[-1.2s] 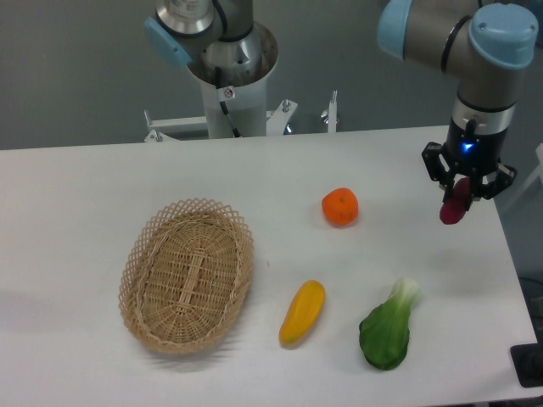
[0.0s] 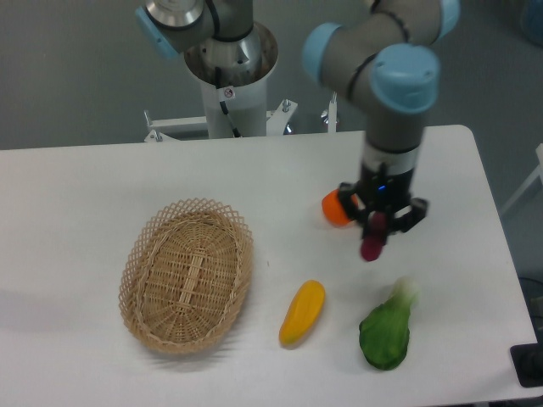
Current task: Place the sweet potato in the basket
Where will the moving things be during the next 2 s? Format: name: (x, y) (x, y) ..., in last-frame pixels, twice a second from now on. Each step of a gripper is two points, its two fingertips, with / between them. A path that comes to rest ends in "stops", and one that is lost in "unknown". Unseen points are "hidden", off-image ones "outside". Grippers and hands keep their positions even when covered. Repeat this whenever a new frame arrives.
purple sweet potato: (374, 237) (293, 249) (212, 261) (189, 270) (193, 279)
gripper: (383, 238)/(371, 235) (274, 262)/(262, 260) (203, 261)/(192, 258) (191, 275)/(181, 271) (213, 277)/(171, 264)

